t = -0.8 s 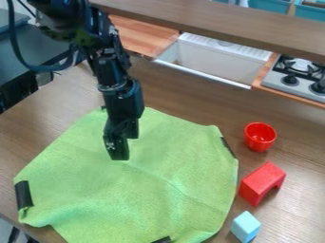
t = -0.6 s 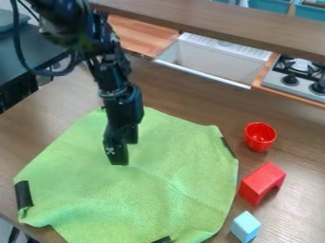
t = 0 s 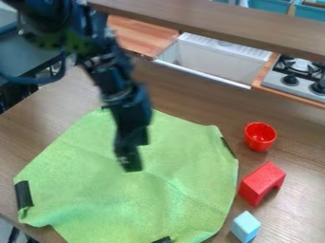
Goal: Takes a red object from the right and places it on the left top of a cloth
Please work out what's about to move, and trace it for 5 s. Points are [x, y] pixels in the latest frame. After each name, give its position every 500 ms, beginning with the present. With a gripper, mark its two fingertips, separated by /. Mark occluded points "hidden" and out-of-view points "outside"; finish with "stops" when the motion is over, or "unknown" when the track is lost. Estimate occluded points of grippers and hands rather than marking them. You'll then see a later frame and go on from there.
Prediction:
red arch block: [262, 183] [262, 183] [262, 183] [262, 183] [262, 183] [258, 185] [237, 164] [206, 156] [176, 148] [165, 145] [129, 152]
black robot gripper: [134, 169]/[142, 145] [193, 184]/[193, 153] [253, 197]/[236, 167] [272, 204]/[244, 173] [274, 208]/[246, 178] [268, 201]/[243, 178] [243, 177]/[226, 158] [208, 168]/[197, 150] [174, 159]/[167, 141] [162, 157]/[157, 139] [126, 162]/[120, 145]

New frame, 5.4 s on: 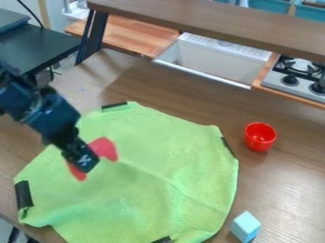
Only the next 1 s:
red arch block: [92, 158] [71, 166] [59, 171]
black robot gripper: [90, 168]/[82, 150] [72, 176]/[64, 158] [61, 180]/[52, 163]

